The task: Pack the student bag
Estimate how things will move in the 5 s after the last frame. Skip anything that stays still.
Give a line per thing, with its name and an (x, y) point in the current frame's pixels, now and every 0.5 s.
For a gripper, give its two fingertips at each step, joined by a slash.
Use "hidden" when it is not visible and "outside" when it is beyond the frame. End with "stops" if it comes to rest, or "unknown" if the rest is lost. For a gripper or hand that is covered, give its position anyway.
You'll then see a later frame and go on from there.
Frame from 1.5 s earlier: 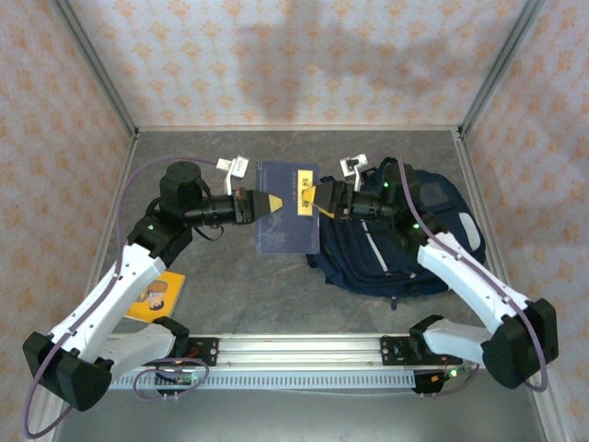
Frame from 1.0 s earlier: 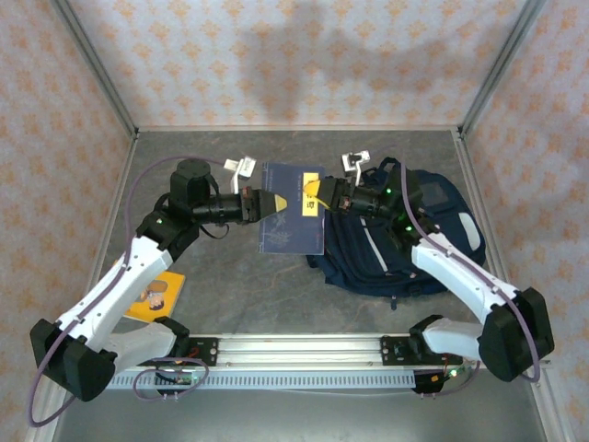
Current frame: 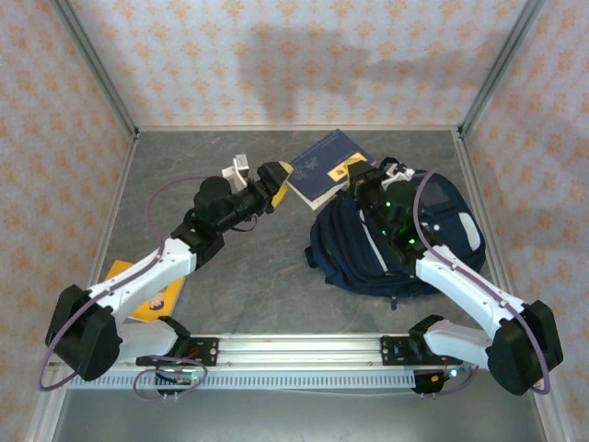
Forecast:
dark blue book with yellow label: (329, 169) (329, 168) (329, 167) (324, 169) (294, 192) (275, 219) (283, 227) (298, 225) (313, 222) (319, 219) (322, 218)
navy blue backpack: (396, 232) (396, 232) (396, 232) (396, 232) (396, 232) (396, 232) (391, 233) (384, 234) (377, 236) stops
robot's left gripper: (285, 185)/(291, 169) (303, 182)/(305, 171) (310, 176)/(311, 167) (313, 174)/(313, 172) (270, 189)/(271, 188) (260, 225)/(261, 224) (259, 231)/(260, 230) (271, 230)/(272, 230) (300, 224)/(301, 223) (309, 220)/(310, 219) (309, 220)/(310, 219)
robot's right gripper: (348, 162)/(348, 163) (346, 162)/(346, 164) (353, 161)/(352, 163) (353, 164)/(353, 167) (352, 186)/(369, 196) (346, 229)/(375, 226) (359, 228)/(359, 228) (355, 217)/(355, 217) (345, 208)/(357, 206) (326, 212)/(340, 208) (329, 216)/(329, 216)

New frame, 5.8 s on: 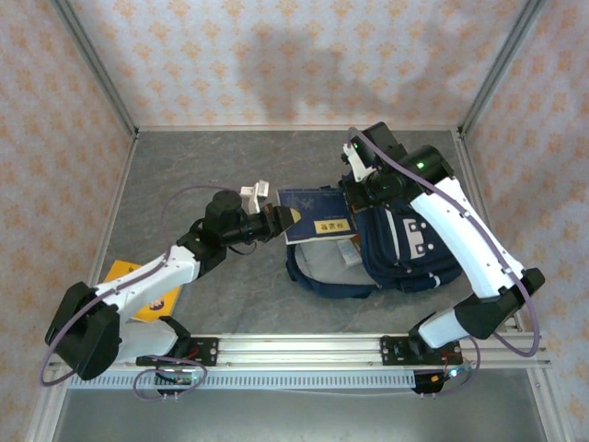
dark blue book with yellow label: (317, 215) (340, 215) hidden hidden hidden hidden hidden hidden hidden hidden hidden
yellow picture book: (138, 292) (138, 292) (138, 292) (138, 292) (138, 292) (138, 292) (138, 292) (140, 291) (160, 279) (219, 244) (238, 242)
robot's left gripper: (298, 217)/(299, 216) (320, 221)/(321, 220) (359, 218)/(360, 217) (377, 223)/(386, 216) (336, 220)/(351, 211) (248, 209)/(267, 198) (167, 271)/(190, 248) (161, 292)/(180, 267) (178, 277)/(202, 258) (252, 240)/(272, 221) (220, 225)/(233, 206)
robot's right gripper: (353, 198)/(353, 198) (354, 195)/(354, 195) (348, 189)/(348, 189) (342, 185)/(342, 185) (352, 181)/(352, 181) (339, 189)/(341, 189) (317, 197)/(334, 193) (322, 204)/(337, 202) (320, 210)/(335, 208) (321, 212)/(336, 210) (303, 214)/(307, 213)

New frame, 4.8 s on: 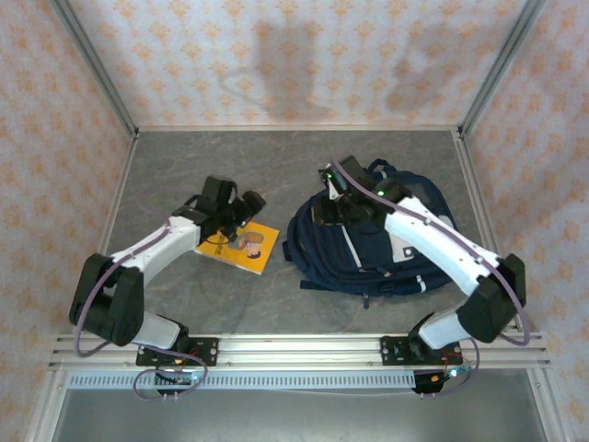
yellow picture book: (238, 242) (238, 242) (238, 242) (237, 249) (238, 260) (238, 266) (237, 266) (234, 263) (252, 226) (270, 189) (289, 146)
robot's left gripper: (244, 226)/(262, 206) (207, 257)/(221, 238) (213, 263)/(226, 243) (212, 260)/(226, 240) (211, 266)/(226, 247) (212, 273)/(227, 257) (212, 273)/(225, 259) (213, 273)/(224, 260) (218, 273)/(230, 259) (228, 237)/(243, 213) (238, 200)/(248, 170)
robot's right gripper: (318, 214)/(326, 214) (272, 207)/(285, 205) (257, 220)/(271, 219) (256, 234)/(269, 232) (259, 278)/(270, 273) (253, 255)/(265, 255) (247, 256)/(259, 256) (241, 251)/(250, 253) (242, 260)/(246, 261) (260, 203)/(263, 205) (290, 146)/(291, 150)

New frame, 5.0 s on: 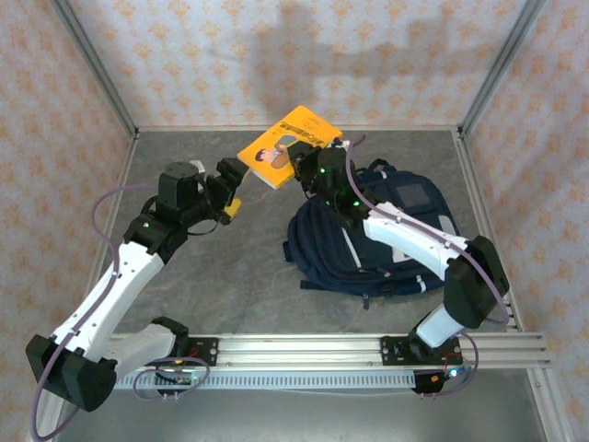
yellow picture book: (289, 146) (290, 144) (294, 151) (277, 181) (260, 211) (247, 235) (247, 238) (248, 236) (263, 229) (281, 222) (299, 216)
robot's left gripper: (239, 199)/(248, 169) (256, 173)/(260, 152) (277, 155)/(278, 152) (265, 163)/(267, 159) (238, 198)/(242, 195) (231, 230)/(235, 228) (233, 234)/(237, 232) (233, 232)/(237, 229) (240, 220)/(244, 218) (264, 220)/(267, 217) (290, 211)/(292, 208)
robot's right gripper: (290, 146)/(291, 150) (292, 142)/(292, 146) (295, 149)/(295, 153) (303, 157)/(305, 169) (320, 193)/(335, 199) (325, 223)/(347, 219) (330, 233)/(346, 226) (337, 229)/(337, 229) (348, 219)/(348, 219) (349, 219)/(349, 219) (341, 203)/(354, 202)

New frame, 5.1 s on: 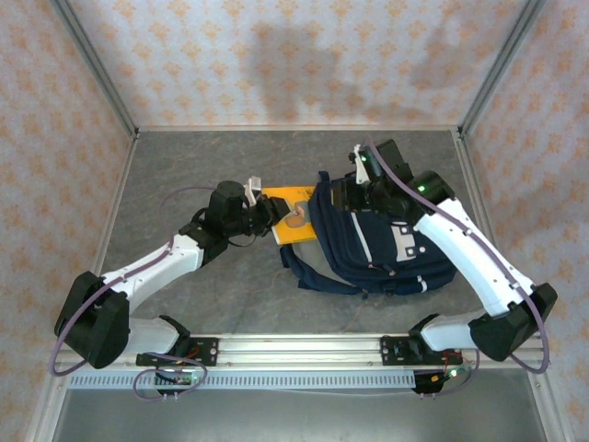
yellow picture book: (303, 215) (303, 215) (302, 215) (298, 216) (302, 221) (317, 223) hidden hidden hidden hidden hidden
robot's left gripper: (290, 210)/(292, 208) (290, 210)/(292, 208) (290, 211)/(292, 208) (281, 214)/(284, 212) (280, 217)/(282, 214) (310, 221)/(312, 219) (339, 211)/(341, 209) (372, 213)/(375, 210) (362, 219)/(375, 210) (328, 216)/(343, 208) (285, 234)/(296, 231)
robot's right gripper: (337, 197)/(350, 196) (311, 213)/(329, 210) (317, 216)/(324, 214) (330, 204)/(330, 204) (360, 194)/(360, 194) (360, 196)/(360, 196) (358, 196)/(358, 196) (346, 193)/(346, 193) (349, 190)/(349, 190) (345, 186)/(346, 186) (316, 199)/(321, 201)

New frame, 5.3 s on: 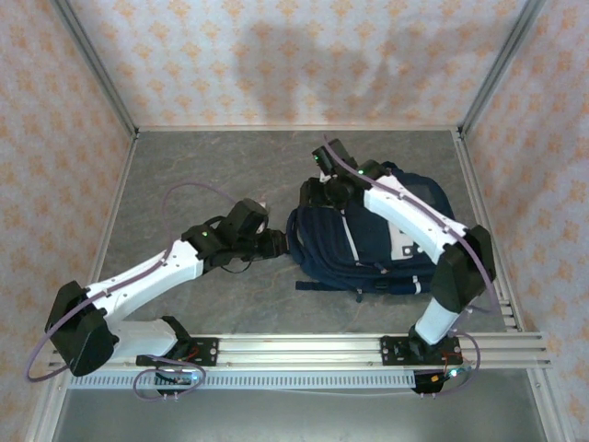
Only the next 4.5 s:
robot's left gripper: (273, 246)/(284, 244) (283, 258)/(290, 257) (297, 246)/(302, 246) (284, 237)/(294, 236) (314, 274)/(330, 276) (327, 268)/(340, 270) (329, 269)/(334, 271) (327, 270)/(327, 270) (311, 257)/(311, 257) (312, 258)/(312, 258)
robot's right gripper: (306, 198)/(322, 200) (336, 230)/(354, 230) (340, 236)/(340, 236) (333, 211)/(334, 211) (340, 212)/(340, 212) (344, 210)/(344, 210) (344, 210)/(344, 210) (345, 211)/(345, 211) (345, 212)/(356, 216) (379, 260)/(380, 261)

